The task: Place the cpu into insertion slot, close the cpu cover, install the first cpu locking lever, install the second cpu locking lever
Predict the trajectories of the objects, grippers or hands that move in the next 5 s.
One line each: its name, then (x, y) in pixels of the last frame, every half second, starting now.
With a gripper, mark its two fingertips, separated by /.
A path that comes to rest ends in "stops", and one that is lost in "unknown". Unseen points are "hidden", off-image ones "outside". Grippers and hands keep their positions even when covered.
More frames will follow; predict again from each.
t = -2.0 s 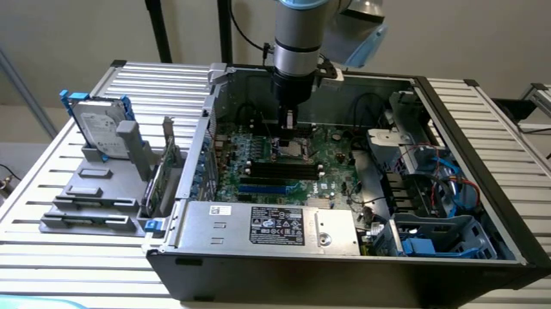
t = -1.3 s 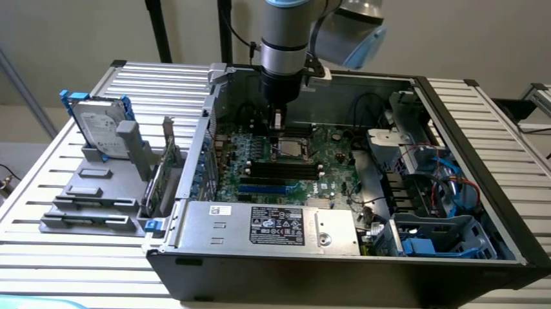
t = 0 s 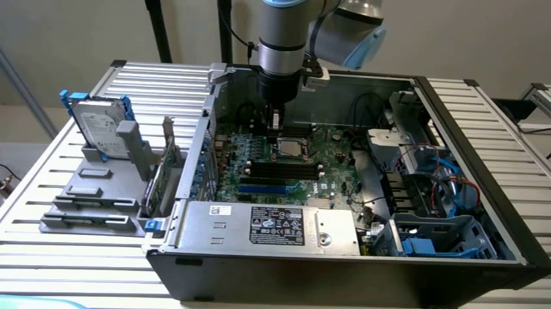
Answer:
gripper: (271, 143)/(271, 142) (271, 143)/(271, 142) (273, 143)/(273, 143) (281, 143)/(281, 142) (290, 140)/(290, 140) (299, 136)/(299, 136) (310, 132)/(310, 132) (321, 129)/(321, 129) (331, 128)/(331, 128) (336, 129)/(336, 129) (337, 132)/(337, 132)

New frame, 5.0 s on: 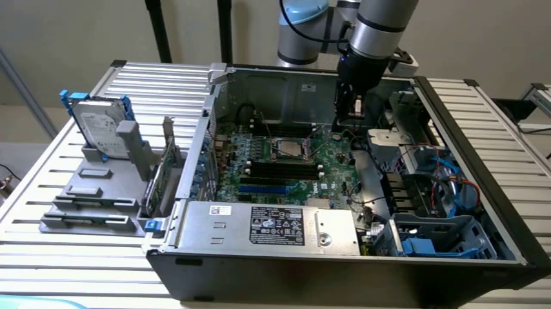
metal CPU locking lever: (318, 149) (318, 149) (316, 148) (313, 145) (310, 143) (304, 142) (300, 141) (298, 143) (295, 146) (292, 149) (291, 153)
gripper: (337, 132)/(337, 132) (336, 135)/(336, 135) (334, 139)/(334, 138) (330, 139)/(330, 139) (322, 137)/(322, 137) (314, 136)/(314, 136) (308, 135)/(308, 134) (301, 133)/(301, 133) (295, 134)/(295, 134) (287, 138)/(287, 138) (282, 144)/(282, 144)

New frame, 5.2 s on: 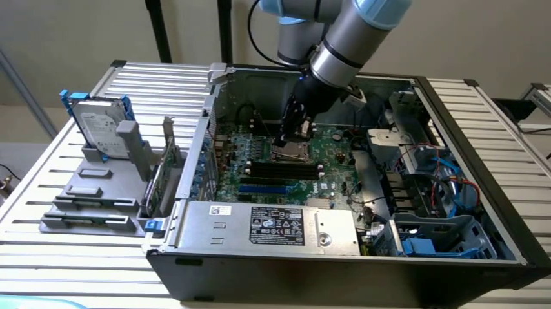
gripper: (279, 146)/(279, 146) (275, 148)/(275, 147) (275, 147)/(275, 147) (274, 148)/(274, 148) (274, 149)/(274, 149) (273, 150)/(273, 150) (273, 151)/(273, 151) (273, 151)/(273, 151) (272, 149)/(272, 149) (270, 145)/(270, 145) (264, 143)/(264, 143)

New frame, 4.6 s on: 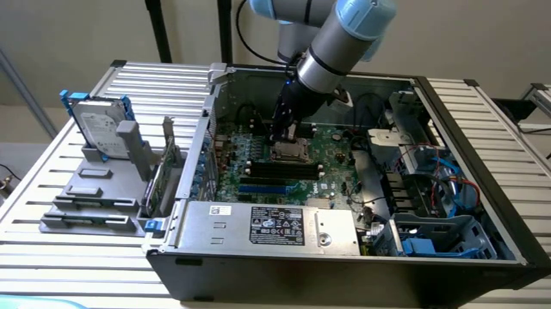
gripper: (269, 145)/(269, 144) (262, 143)/(262, 143) (256, 144)/(256, 144) (254, 145)/(254, 145) (254, 145)/(254, 145) (254, 145)/(254, 145) (253, 145)/(253, 144) (251, 144)/(252, 144) (251, 143)/(251, 142) (252, 141)/(252, 140) (253, 138)/(253, 138)

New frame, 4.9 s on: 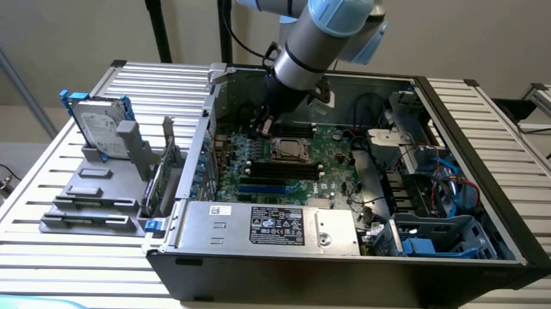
gripper: (252, 139)/(252, 138) (253, 136)/(253, 136) (252, 136)/(252, 136) (251, 135)/(251, 135) (250, 134)/(250, 134) (249, 133)/(249, 133) (249, 131)/(249, 131) (249, 128)/(249, 128) (250, 126)/(250, 125) stops

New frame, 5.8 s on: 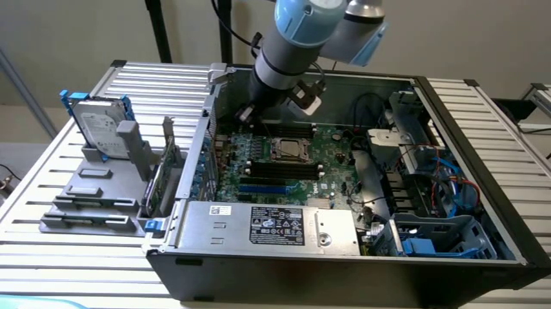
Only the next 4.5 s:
metal CPU locking lever: (266, 126) (266, 126) (266, 126) (266, 126) (266, 126) (267, 126) (269, 125) (271, 125) (276, 127) (282, 130)
gripper: (252, 121)/(252, 121) (252, 120)/(252, 120) (252, 118)/(252, 118) (253, 118)/(253, 118) (254, 118)/(254, 118) (256, 118)/(256, 117) (259, 116)/(259, 116) (263, 116)/(263, 116) (270, 116)/(270, 116) (277, 116)/(277, 116)

